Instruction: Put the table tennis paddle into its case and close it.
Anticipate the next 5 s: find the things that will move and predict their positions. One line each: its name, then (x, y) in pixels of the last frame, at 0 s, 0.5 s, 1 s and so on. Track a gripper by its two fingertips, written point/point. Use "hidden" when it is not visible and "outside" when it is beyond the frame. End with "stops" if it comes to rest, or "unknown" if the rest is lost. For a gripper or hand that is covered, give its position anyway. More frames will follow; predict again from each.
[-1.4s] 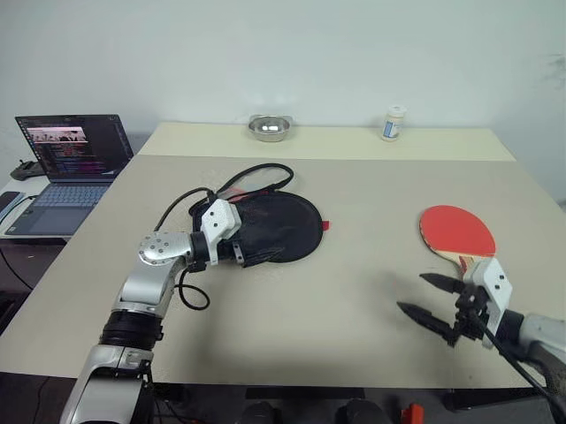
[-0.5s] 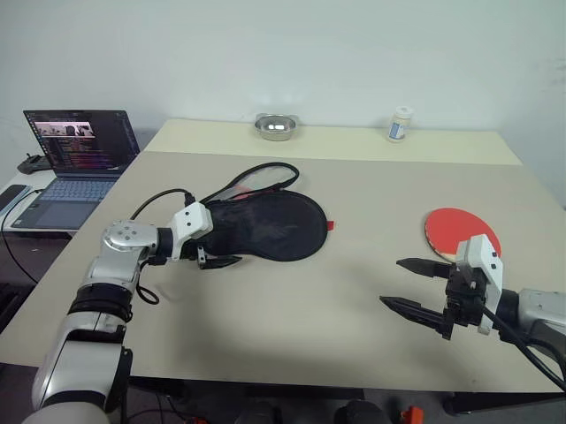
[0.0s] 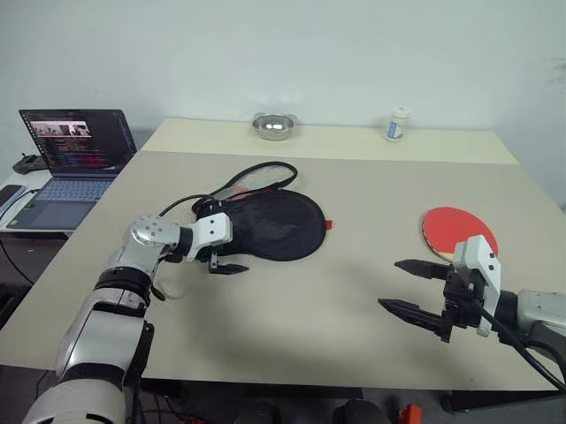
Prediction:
red and black paddle case: (263, 218) (284, 220) (305, 222) (315, 226) (317, 228) (317, 227) (317, 226) (317, 225) (336, 234) (345, 239) (347, 239)
left gripper: (249, 269)/(242, 238) (283, 266)/(277, 246) (316, 263)/(312, 255) (340, 263)/(329, 246) (319, 262)/(311, 231) (293, 265)/(290, 229) (294, 264)/(291, 229) (294, 263)/(293, 228) (297, 267)/(293, 231) (299, 271)/(295, 234) (305, 272)/(301, 235)
right gripper: (378, 300)/(394, 263) (391, 298)/(409, 263) (404, 295)/(425, 263) (409, 290)/(432, 260) (388, 283)/(414, 263) (368, 270)/(390, 259) (358, 263)/(371, 256) (348, 256)/(352, 254) (382, 253)/(384, 250) (406, 244)/(410, 240) (423, 238)/(440, 234)

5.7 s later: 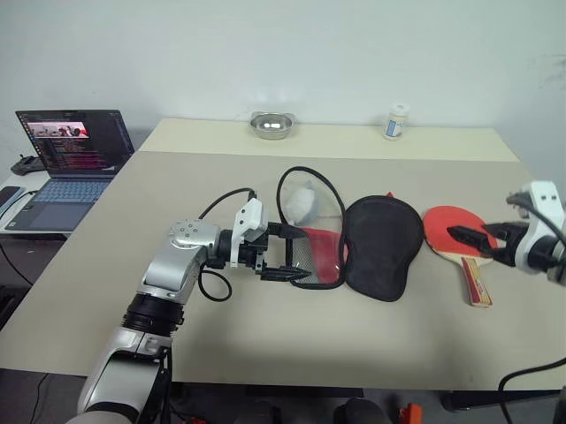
red and black paddle case: (349, 238) (349, 238) (349, 238) (349, 238) (349, 238) (349, 238) (349, 238) (349, 238) (349, 238) (354, 238) (374, 239)
red table tennis paddle: (460, 245) (460, 245) (460, 245) (460, 240) (446, 222) (378, 226) (381, 231) (378, 233) (378, 233) (384, 234) (389, 236)
left gripper: (312, 274)/(309, 235) (325, 261)/(324, 221) (325, 261)/(324, 221) (324, 260)/(322, 220) (317, 255)/(313, 216) (312, 252)/(308, 213) (312, 252)/(308, 213) (312, 250)/(308, 212) (276, 249)/(271, 215) (267, 229)/(265, 226) (331, 220)/(329, 217)
right gripper: (447, 230)/(481, 226) (453, 261)/(486, 264) (449, 267)/(482, 268) (460, 265)/(472, 265) (442, 247)/(454, 247) (373, 252)/(386, 250) (376, 254)/(388, 253) (361, 245)/(393, 248) (399, 250)/(432, 233) (411, 272)/(436, 243) (425, 281)/(447, 243)

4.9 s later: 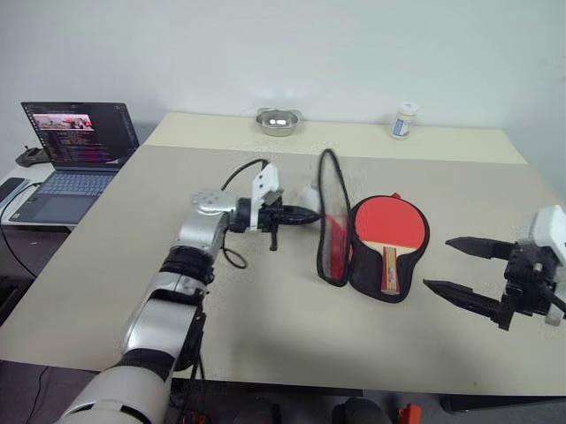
red and black paddle case: (371, 238) (384, 239) (383, 244) (382, 246) (379, 245) (362, 246) (336, 260) (341, 299) (347, 304) stops
red table tennis paddle: (389, 236) (387, 236) (386, 235) (386, 235) (382, 235) (363, 237) (335, 248) (340, 284) (345, 289) stops
grey-blue plush zipper charm: (302, 203) (302, 203) (302, 203) (302, 203) (301, 204) (296, 206) (288, 208) (292, 219) (295, 227) stops
left gripper: (320, 217)/(318, 215) (373, 232)/(371, 229) (328, 225)/(326, 222) (306, 228)/(305, 225) (306, 230)/(304, 228) (299, 246)/(297, 244) (287, 278)/(285, 275) (288, 284)/(287, 281) (291, 287)/(289, 284) (291, 288)/(289, 285) (295, 274)/(290, 263)
right gripper: (423, 281)/(445, 242) (434, 284)/(455, 245) (413, 265)/(439, 248) (396, 257)/(425, 253) (388, 259)/(408, 257) (370, 259)/(378, 257) (344, 273)/(350, 270) (359, 315)/(364, 312) (366, 322)/(371, 318) (374, 326)/(386, 317) (361, 319)/(378, 304)

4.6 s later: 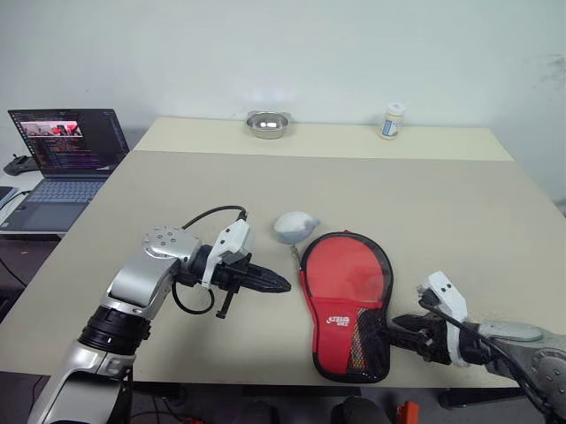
grey-blue plush zipper charm: (295, 227) (297, 227) (299, 226) (300, 225) (304, 222) (336, 217) (403, 216) (418, 224) (403, 221) (399, 217) (402, 216)
left gripper: (291, 288)/(289, 285) (296, 270)/(291, 258) (300, 252)/(292, 230) (304, 237)/(295, 209) (305, 232)/(299, 214) (334, 227)/(333, 213) (400, 225)/(403, 211) (409, 234)/(413, 219) (400, 220)/(398, 193) (377, 218)/(370, 184) (354, 260)/(352, 222)
right gripper: (378, 331)/(393, 319) (357, 316)/(375, 301) (336, 302)/(357, 283) (320, 290)/(343, 268) (321, 288)/(344, 267) (321, 290)/(344, 268) (317, 294)/(341, 269) (315, 294)/(339, 269) (314, 295)/(339, 269) (332, 296)/(356, 266) (380, 281)/(404, 248)

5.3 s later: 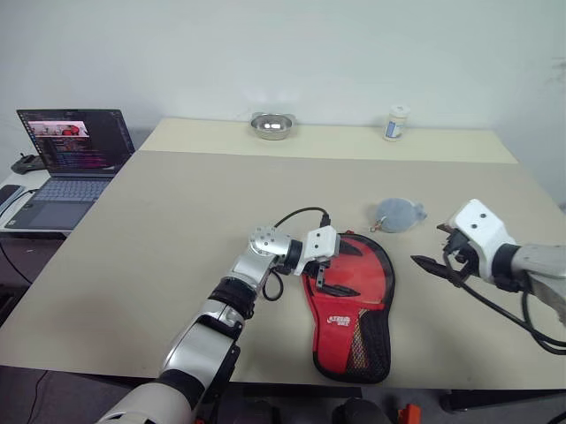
red and black paddle case: (350, 305) (350, 305) (350, 305) (354, 307) (359, 310) (370, 318) (377, 329) (375, 330) (371, 328) stops
red table tennis paddle: (348, 291) (348, 291) (348, 291) (352, 293) (357, 295) (369, 304) (379, 315) (377, 315) (372, 314) stops
grey-blue plush zipper charm: (399, 216) (399, 216) (397, 214) (406, 220) (431, 261) (465, 335) (462, 376) (463, 359) (466, 331) (465, 329) (462, 326)
left gripper: (361, 294)/(363, 254) (362, 295)/(362, 256) (363, 294)/(362, 255) (366, 297)/(365, 258) (371, 300)/(370, 261) (380, 306)/(380, 267) (384, 309)/(383, 271) (381, 307)/(381, 269) (376, 304)/(375, 266) (316, 277)/(319, 239) (301, 280)/(305, 240)
right gripper: (410, 257)/(437, 227) (398, 236)/(421, 211) (388, 225)/(403, 208) (397, 229)/(405, 213) (425, 270)/(428, 254) (463, 342)/(465, 326) (463, 382)/(465, 365) (463, 360)/(469, 329) (464, 315)/(475, 269) (400, 274)/(422, 254) (388, 265)/(404, 254)

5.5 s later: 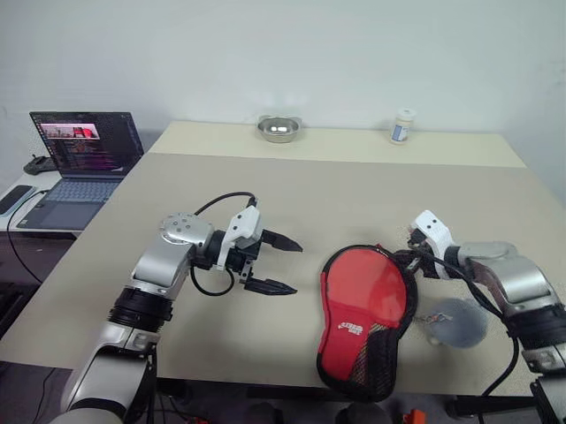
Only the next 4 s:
red and black paddle case: (365, 321) (354, 304) (351, 301) (358, 303) (359, 304) (361, 305) (364, 306) (367, 307) (370, 310)
red table tennis paddle: (365, 307) (352, 291) (349, 289) (356, 291) (358, 292) (360, 293) (363, 294) (365, 295) (368, 298)
grey-blue plush zipper charm: (457, 322) (448, 314) (446, 313) (456, 316) (457, 317) (458, 321) (461, 326) (462, 343) (455, 377)
left gripper: (297, 291)/(302, 250) (299, 296)/(306, 254) (307, 299)/(312, 257) (338, 300)/(345, 259) (368, 305)/(375, 266) (352, 309)/(360, 272) (355, 314)/(362, 276) (359, 315)/(367, 278) (362, 316)/(369, 280)
right gripper: (389, 258)/(396, 253) (367, 240)/(373, 234) (353, 243)/(364, 229) (370, 245)/(388, 217) (428, 329)/(439, 286) (448, 343)/(458, 304) (456, 338)/(461, 314) (460, 350)/(463, 334) (455, 384)/(458, 368)

